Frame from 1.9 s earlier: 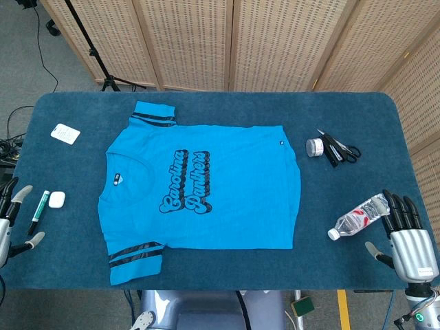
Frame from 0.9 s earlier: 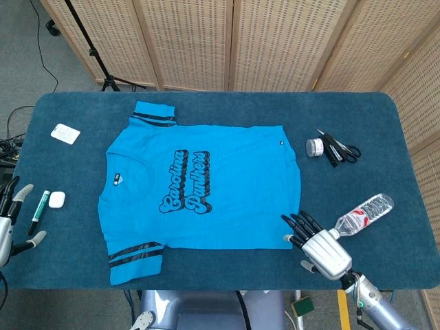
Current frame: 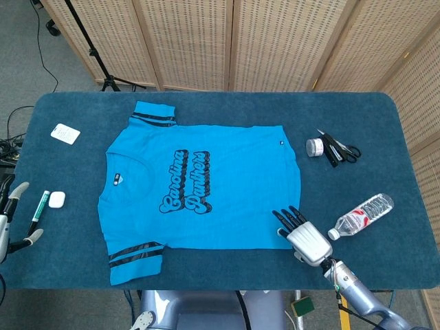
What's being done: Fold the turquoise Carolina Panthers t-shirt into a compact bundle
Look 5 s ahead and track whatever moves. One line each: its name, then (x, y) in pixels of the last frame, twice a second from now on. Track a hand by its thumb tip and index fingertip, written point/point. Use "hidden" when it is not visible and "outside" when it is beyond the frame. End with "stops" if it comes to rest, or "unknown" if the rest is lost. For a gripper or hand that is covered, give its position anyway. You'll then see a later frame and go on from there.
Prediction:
left robot hand: (42, 230)/(28, 184) (41, 230)/(26, 182) (41, 229)/(26, 182) (41, 229)/(25, 182) (41, 229)/(26, 182) (41, 230)/(26, 182) (57, 240)/(54, 194) (75, 266)/(87, 227) (88, 270)/(107, 246) (97, 268)/(112, 250) (104, 267)/(117, 251)
right robot hand: (295, 253)/(278, 234) (290, 252)/(274, 234) (288, 251)/(273, 231) (286, 246)/(273, 228) (284, 241)/(274, 230) (286, 242)/(282, 238) (287, 249)/(283, 245) (287, 249)/(284, 245) (288, 247)/(285, 243) stops

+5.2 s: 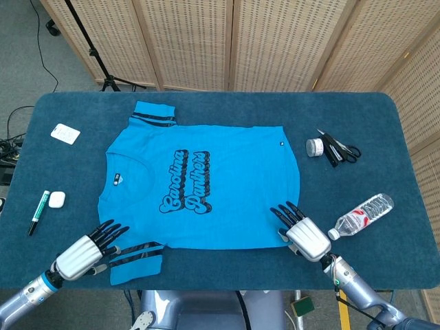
turquoise Carolina Panthers t-shirt: (195, 190) (195, 190) (195, 190) (195, 190) (195, 190) (195, 190) (195, 190) (194, 191) (194, 200) (194, 215) (195, 223)
left robot hand: (107, 266)/(119, 252) (109, 263)/(122, 250) (111, 264)/(124, 251) (112, 265)/(125, 252) (112, 265)/(127, 252) (110, 265)/(126, 253) (110, 266)/(123, 255) (107, 270)/(120, 259) (104, 285)/(117, 275) (98, 304)/(111, 295) (98, 316)/(112, 308)
right robot hand: (289, 245)/(286, 241) (289, 245)/(286, 241) (289, 245)/(286, 241) (289, 245)/(286, 241) (289, 245)/(286, 241) (289, 245)/(286, 241) (289, 246)/(286, 241) (287, 252)/(284, 248) (288, 268)/(285, 264) (293, 291)/(289, 286) (295, 299)/(291, 296)

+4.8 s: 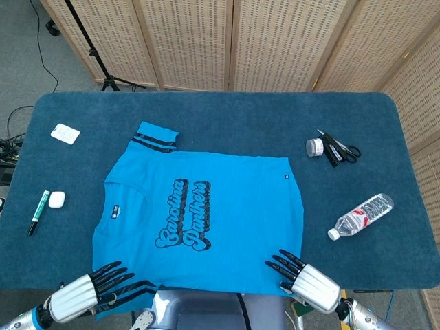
turquoise Carolina Panthers t-shirt: (195, 221) (195, 226) (195, 232) (196, 237) (196, 239) (196, 239) (196, 235) (197, 223) (197, 208) (198, 202) (198, 199)
left robot hand: (98, 311)/(111, 303) (100, 322)/(113, 314) (97, 329)/(111, 324) (98, 329)/(112, 329) (98, 329)/(112, 329) (96, 329)/(110, 327) (96, 310)/(110, 302) (98, 277)/(111, 264) (107, 220)/(116, 208) (119, 187)/(127, 175) (125, 177)/(131, 165)
right robot hand: (294, 297)/(290, 293) (296, 303)/(292, 300) (299, 311)/(295, 308) (301, 318)/(297, 314) (302, 322)/(298, 318) (301, 318)/(297, 314) (295, 296)/(290, 292) (287, 266)/(283, 260) (279, 221)/(276, 215) (278, 188)/(276, 182) (276, 178)/(276, 172)

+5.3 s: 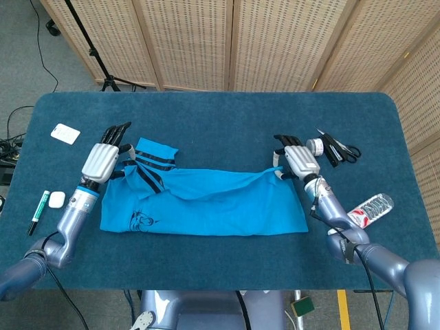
left robot hand: (128, 171)/(134, 159) (129, 168)/(135, 155) (128, 163)/(132, 151) (124, 160)/(128, 148) (127, 159)/(130, 134) (126, 160)/(127, 123) (122, 153)/(119, 112) (121, 145)/(112, 103) (128, 160)/(124, 127) (137, 185)/(141, 165) (138, 188)/(141, 172)
right robot hand: (276, 172)/(276, 166) (286, 175)/(281, 135) (322, 191)/(320, 145) (336, 210)/(336, 164) (333, 211)/(333, 166) stops

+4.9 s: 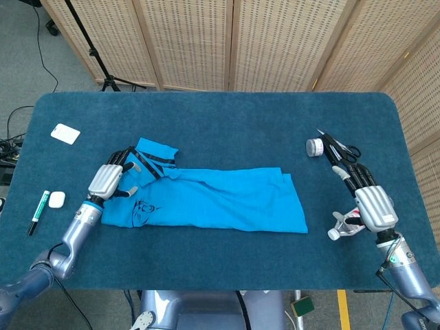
left robot hand: (137, 188)/(140, 171) (140, 190)/(144, 174) (142, 187)/(145, 174) (143, 185)/(146, 177) (144, 183)/(146, 179) (145, 179)/(147, 175) (147, 166)/(151, 162) (153, 157)/(157, 153) (160, 152)/(169, 137) (157, 152)/(171, 118) (142, 154)/(151, 114)

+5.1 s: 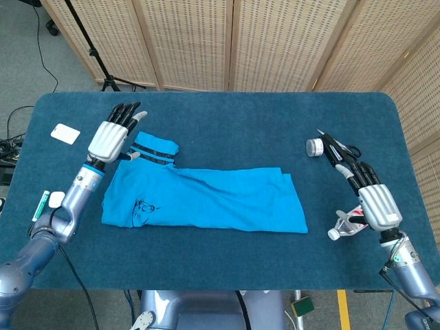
left robot hand: (139, 154)/(146, 113) (103, 174)/(101, 128) (49, 196)/(31, 148) (34, 201)/(11, 152) (34, 201)/(12, 152) (36, 201)/(15, 152) (37, 201)/(15, 152) (38, 202)/(17, 153) (39, 202)/(18, 153) stops
right robot hand: (337, 211)/(336, 166) (324, 221)/(315, 178) (305, 231)/(285, 194) (289, 235)/(265, 207) (290, 232)/(268, 210) (292, 231)/(273, 210) (288, 229)/(268, 209) (287, 224)/(271, 208) (285, 220)/(274, 211) (286, 219)/(278, 213) (287, 219)/(280, 213)

